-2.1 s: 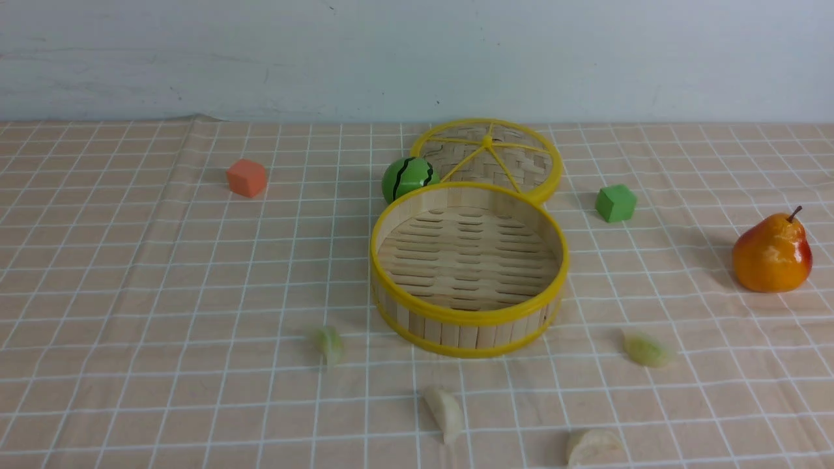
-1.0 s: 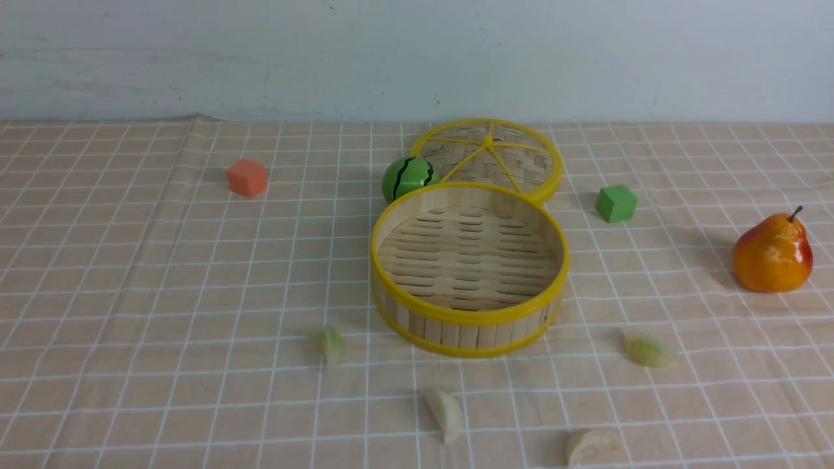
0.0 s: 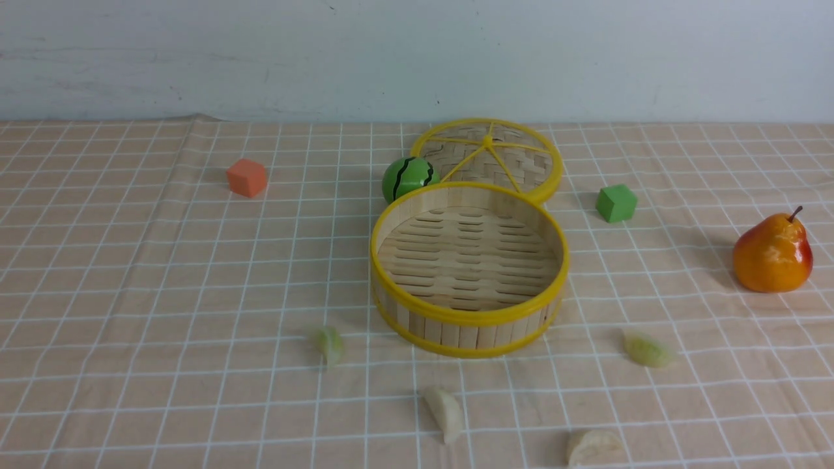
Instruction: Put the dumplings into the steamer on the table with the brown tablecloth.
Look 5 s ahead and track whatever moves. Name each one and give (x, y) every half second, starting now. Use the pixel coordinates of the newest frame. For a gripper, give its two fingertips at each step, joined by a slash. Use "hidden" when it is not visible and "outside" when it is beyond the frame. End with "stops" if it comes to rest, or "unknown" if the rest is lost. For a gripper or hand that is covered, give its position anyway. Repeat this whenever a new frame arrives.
pale green dumpling: (331, 344) (331, 344) (331, 344) (331, 344) (331, 344) (331, 344) (306, 337) (394, 243) (493, 262) stops
robot's left gripper: outside outside (36, 421)/(36, 421) (15, 428)/(21, 429) (254, 342)/(323, 340) (318, 351)/(357, 347) (303, 347)/(322, 348) (445, 221)/(465, 223) (494, 261)/(511, 263) (476, 228)/(534, 231) (443, 224)/(514, 237)
robot's right gripper: outside outside outside outside (797, 459)/(798, 458) (811, 441)/(813, 439) (812, 440)/(814, 438) outside outside outside outside

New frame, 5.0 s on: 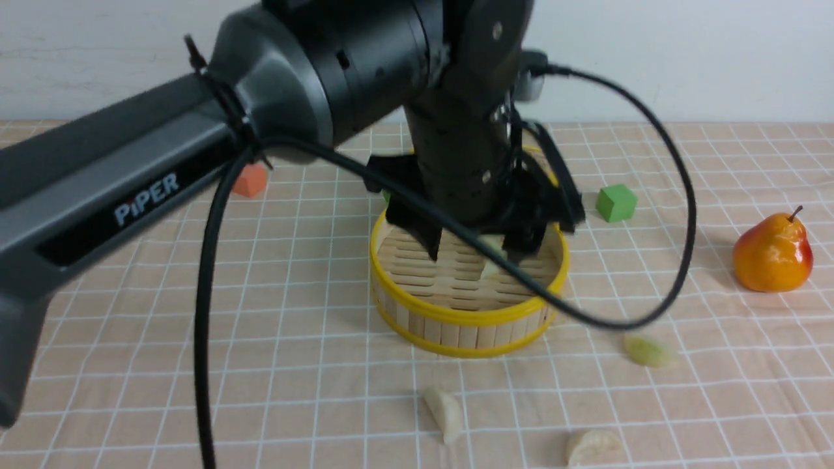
white dumpling: (444, 413) (444, 413) (458, 330) (458, 261) (422, 253) stops
white dumpling: (594, 447) (594, 447) (594, 447) (594, 447) (594, 447) (594, 446) (592, 446) (591, 445) (598, 449) (610, 458) (551, 306)
robot's left gripper: (443, 224)/(514, 237) (403, 394)/(469, 396) (428, 424)/(454, 425) (448, 236)/(469, 238) (416, 261)/(437, 265) (390, 157)/(440, 164) outside (102, 219)/(102, 219) (9, 222)/(9, 222) outside outside
robot's right gripper: outside outside outside outside outside outside (617, 462)/(666, 441) (540, 439)/(603, 436) (580, 452)/(622, 442) (583, 452)/(602, 444) (527, 310)/(545, 301)

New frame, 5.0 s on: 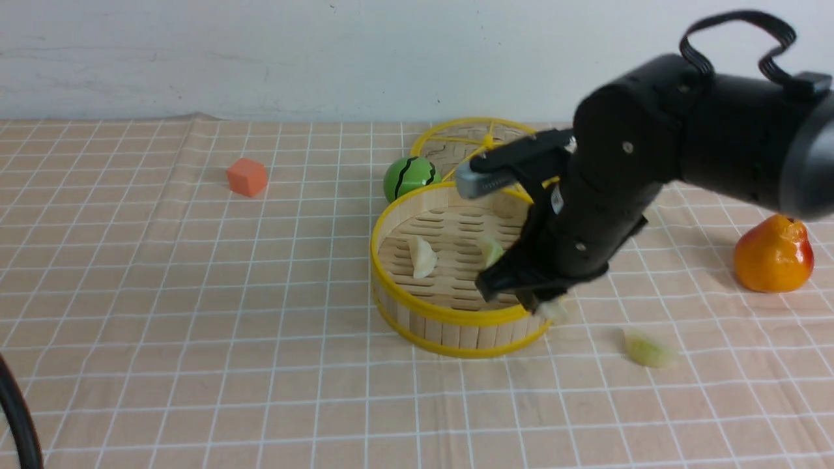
white dumpling: (551, 306) (455, 280) (448, 288) stops
pale green dumpling: (648, 349) (648, 349) (648, 349) (648, 333) (648, 317) (611, 281) (482, 220) (452, 235) stops
robot's left gripper: outside outside outside outside (5, 377)/(5, 377) (14, 385)/(14, 385) (16, 388)/(17, 388) (13, 398)/(15, 398) outside outside outside
robot's right gripper: (527, 310)/(545, 301) (436, 277)/(451, 270) (436, 267)/(481, 245) (638, 319)/(684, 295) (623, 361)/(657, 334) (585, 271)/(602, 261) (428, 219)/(444, 211) (435, 235)/(462, 224) (438, 142)/(472, 128) (528, 104)/(528, 104) (779, 144)/(780, 143)

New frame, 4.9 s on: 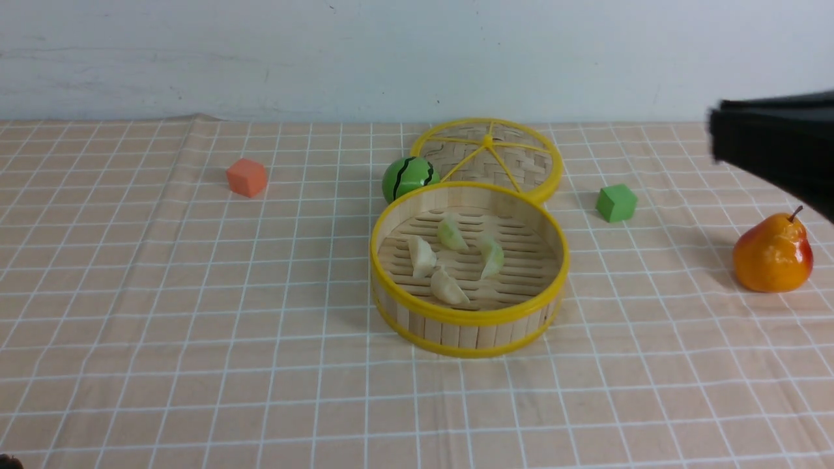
robot's left gripper: outside outside outside outside outside outside outside (28, 419)/(28, 419) outside outside outside
robot's right gripper: (709, 127)/(710, 126) outside (815, 256)/(816, 255) outside outside stops

